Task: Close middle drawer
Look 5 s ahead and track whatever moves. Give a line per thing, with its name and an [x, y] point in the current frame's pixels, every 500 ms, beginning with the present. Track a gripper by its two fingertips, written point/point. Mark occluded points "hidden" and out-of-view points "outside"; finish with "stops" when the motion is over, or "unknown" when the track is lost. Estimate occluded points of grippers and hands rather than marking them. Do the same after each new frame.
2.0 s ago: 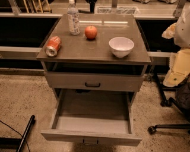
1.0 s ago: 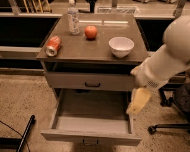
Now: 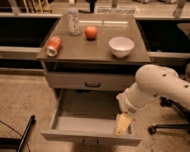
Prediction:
robot gripper: [116, 97]/[115, 134] [111, 116]/[114, 151] [106, 126]/[109, 151] [102, 136]/[102, 147] [102, 140]/[102, 143] [102, 141]/[102, 142] [102, 141]/[102, 142] [104, 129]/[107, 150] [105, 125]/[109, 151] [106, 125]/[111, 151] [107, 134]/[111, 151]

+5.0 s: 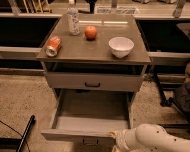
gray wooden drawer with black handle: [92, 118] [92, 118] [92, 118] [92, 118] [92, 118] [92, 117] [93, 115] stops
robot gripper: [107, 134]/[111, 151] [106, 144]/[106, 147] [104, 149]/[105, 151] [103, 150]/[104, 151] [103, 151]/[103, 151] [103, 146]/[104, 151] [105, 134]/[108, 151] [103, 135]/[107, 151] [102, 137]/[106, 151] [101, 140]/[102, 149] [103, 139]/[103, 143]

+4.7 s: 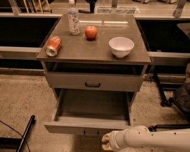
gray wooden drawer with black handle: [93, 113] [93, 113] [93, 113] [93, 113] [93, 110] [93, 107] [93, 107] [93, 107] [93, 106] stops
robot gripper: [102, 141]/[102, 146] [103, 138]/[104, 141] [104, 137]/[105, 139] [105, 136]/[105, 138] [106, 128]/[107, 145] [107, 120]/[109, 151] [104, 124]/[105, 149] [100, 130]/[101, 141] [101, 128]/[102, 133] [103, 124]/[104, 128] [106, 120]/[106, 122]

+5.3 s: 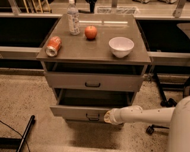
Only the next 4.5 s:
gray wooden drawer with black handle: [94, 103] [94, 101] [94, 100] [94, 99] [94, 99] stops
robot gripper: [104, 118]/[104, 120] [102, 114]/[103, 116] [102, 111]/[102, 113] [103, 109]/[103, 111] [104, 108]/[104, 110] [105, 109]/[105, 110] [105, 109]/[105, 110] [105, 106]/[105, 116] [105, 102]/[105, 125] [106, 102]/[106, 126]

